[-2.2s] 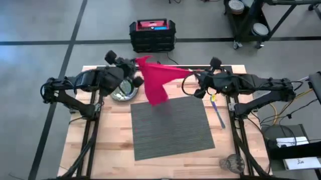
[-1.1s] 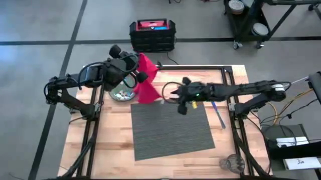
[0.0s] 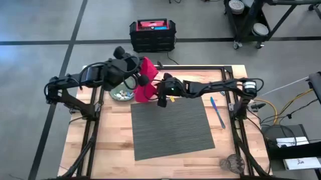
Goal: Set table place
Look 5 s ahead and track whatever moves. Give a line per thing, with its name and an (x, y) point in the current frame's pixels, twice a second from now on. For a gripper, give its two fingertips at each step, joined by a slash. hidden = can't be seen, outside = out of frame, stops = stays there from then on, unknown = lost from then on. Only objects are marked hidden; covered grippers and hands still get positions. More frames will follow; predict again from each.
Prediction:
red cloth napkin: (145, 80) (146, 81) (158, 70) (166, 74) (167, 93) (164, 121) (164, 133) (164, 137) (162, 141) stops
gray woven placemat: (171, 127) (171, 127) (171, 127) (171, 127) (171, 127) (171, 127) (171, 127) (171, 127) (168, 130) (165, 134) (166, 132)
left gripper: (143, 57)/(144, 60) (142, 57)/(143, 60) (134, 48)/(135, 50) (139, 57)/(140, 59) (141, 95)/(142, 97) (144, 143)/(145, 145) (145, 166)/(146, 168) (147, 168)/(146, 171) (145, 170)/(142, 173) (138, 176)/(136, 178) (140, 163)/(138, 165)
right gripper: (154, 85)/(154, 94) (161, 87)/(161, 89) (195, 64)/(195, 66) (204, 65)/(204, 67) (207, 97)/(207, 99) (204, 136)/(204, 138) (201, 150)/(202, 153) (192, 152)/(194, 155) (184, 151)/(186, 155) (181, 149)/(182, 151) (178, 138)/(179, 140)

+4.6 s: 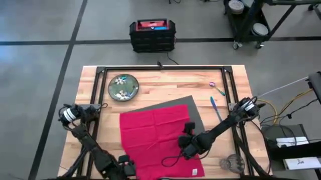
red cloth napkin: (160, 143) (161, 143) (165, 136) (171, 127) (171, 127) (172, 125) (172, 124) (171, 127) (169, 129) (167, 130) (166, 130)
gray woven placemat: (165, 133) (166, 132) (170, 126) (174, 117) (174, 117) (176, 114) stops
left gripper: (136, 177)/(135, 179) (141, 160)/(139, 162) (147, 143)/(146, 145) (153, 135)/(152, 138) (155, 144)/(154, 146) (150, 147)/(149, 150) (148, 151)/(147, 153) (147, 154)/(146, 156) (151, 150)/(150, 152) (144, 155)/(142, 157) (135, 161)/(134, 164)
right gripper: (181, 147)/(183, 150) (177, 136)/(178, 138) (176, 125)/(177, 127) (176, 122)/(177, 125) (174, 129)/(175, 132) (175, 128)/(176, 130) (175, 127)/(176, 129) (175, 127)/(176, 129) (175, 127)/(176, 129) (177, 125)/(178, 128) (176, 125)/(177, 127)

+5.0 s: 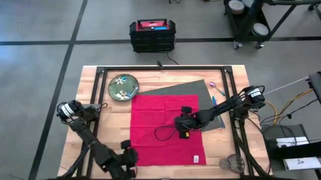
red cloth napkin: (166, 130) (166, 130) (166, 130) (166, 131) (166, 131) (166, 132) (165, 135) (163, 136) (162, 128) (162, 123) (162, 122)
left gripper: (135, 161)/(134, 164) (136, 162)/(135, 169) (135, 163)/(135, 171) (134, 164)/(134, 168) (134, 165)/(134, 167) (133, 166)/(133, 168) (132, 166)/(132, 168) (129, 158)/(129, 161) (129, 135)/(129, 138) (129, 120)/(129, 123) (129, 119)/(129, 121)
right gripper: (176, 125)/(177, 127) (182, 145)/(183, 153) (190, 160)/(191, 169) (197, 162)/(197, 170) (198, 163)/(198, 168) (198, 164)/(198, 166) (197, 165)/(197, 166) (194, 153)/(194, 155) (192, 127)/(192, 129) (190, 114)/(189, 116) (190, 118)/(189, 120)

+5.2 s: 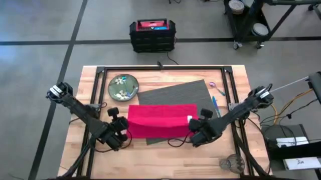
left gripper: (128, 120)/(128, 122) (128, 117)/(128, 119) (128, 115)/(128, 117) (129, 116)/(129, 122) (129, 125)/(129, 129) (130, 129)/(129, 132) (135, 124)/(134, 127) (137, 118)/(137, 122) (138, 117)/(137, 125) (137, 117)/(136, 126) (136, 117)/(135, 128)
right gripper: (191, 121)/(190, 123) (191, 116)/(191, 118) (192, 111)/(191, 113) (190, 112)/(189, 117) (189, 122)/(189, 126) (187, 123)/(187, 126) (183, 115)/(183, 118) (183, 111)/(183, 114) (183, 111)/(183, 116) (183, 111)/(184, 118) (183, 111)/(184, 121)

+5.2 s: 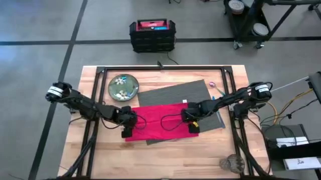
red cloth napkin: (161, 122) (162, 122) (162, 121) (162, 120) (164, 119) (165, 128) (167, 145) (165, 138) (164, 131) stops
left gripper: (136, 117)/(135, 128) (137, 120)/(136, 126) (136, 121)/(136, 124) (133, 118)/(133, 121) (131, 117)/(131, 119) (130, 126)/(129, 129) (132, 144)/(132, 146) (134, 139)/(133, 141) (136, 134)/(135, 136) (135, 130)/(135, 133) (133, 129)/(133, 131)
right gripper: (183, 111)/(184, 123) (182, 114)/(183, 121) (183, 116)/(184, 119) (186, 115)/(187, 117) (192, 115)/(193, 117) (197, 124)/(198, 126) (199, 138)/(200, 140) (195, 133)/(196, 135) (191, 128)/(191, 130) (188, 127)/(188, 130) (186, 130)/(186, 132)

